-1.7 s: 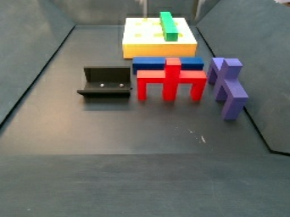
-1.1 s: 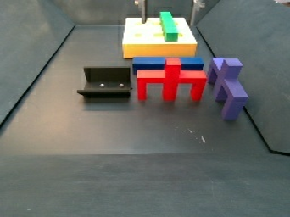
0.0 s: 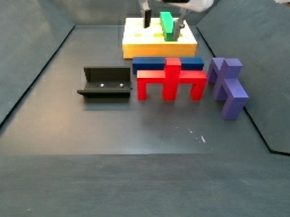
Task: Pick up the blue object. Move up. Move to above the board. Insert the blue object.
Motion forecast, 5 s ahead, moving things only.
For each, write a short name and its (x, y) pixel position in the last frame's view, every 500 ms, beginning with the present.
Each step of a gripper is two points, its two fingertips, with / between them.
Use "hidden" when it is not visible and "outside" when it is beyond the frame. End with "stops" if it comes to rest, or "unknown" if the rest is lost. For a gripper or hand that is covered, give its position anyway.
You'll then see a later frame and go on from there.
gripper: (147, 27)/(173, 37) (151, 31)/(169, 43) (158, 35)/(170, 48) (162, 42)/(168, 55) (165, 47)/(168, 61) (169, 51)/(172, 66) (169, 56)/(172, 70) (169, 56)/(172, 71) (170, 60)/(171, 66) (171, 58)/(172, 65) (171, 56)/(172, 63)

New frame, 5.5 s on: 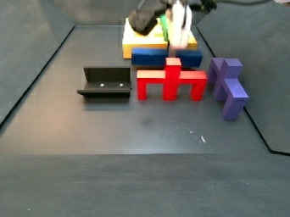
blue bar: (167, 58) hidden hidden hidden hidden hidden hidden hidden hidden hidden (149, 10)
gripper: (169, 51)/(170, 58) (173, 24)/(174, 29) outside outside outside outside outside outside outside outside outside

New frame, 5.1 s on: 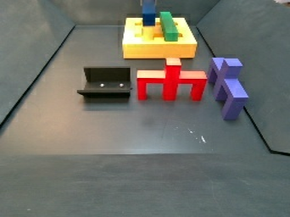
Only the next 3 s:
blue bar: (149, 10) (148, 14) (149, 19) (149, 23) (148, 25) stops
gripper: (142, 2)/(153, 2) (142, 6)/(153, 5) (142, 13)/(152, 13) (142, 17)/(153, 17) (142, 19)/(152, 20) (141, 20)/(151, 20) (142, 22)/(152, 23)

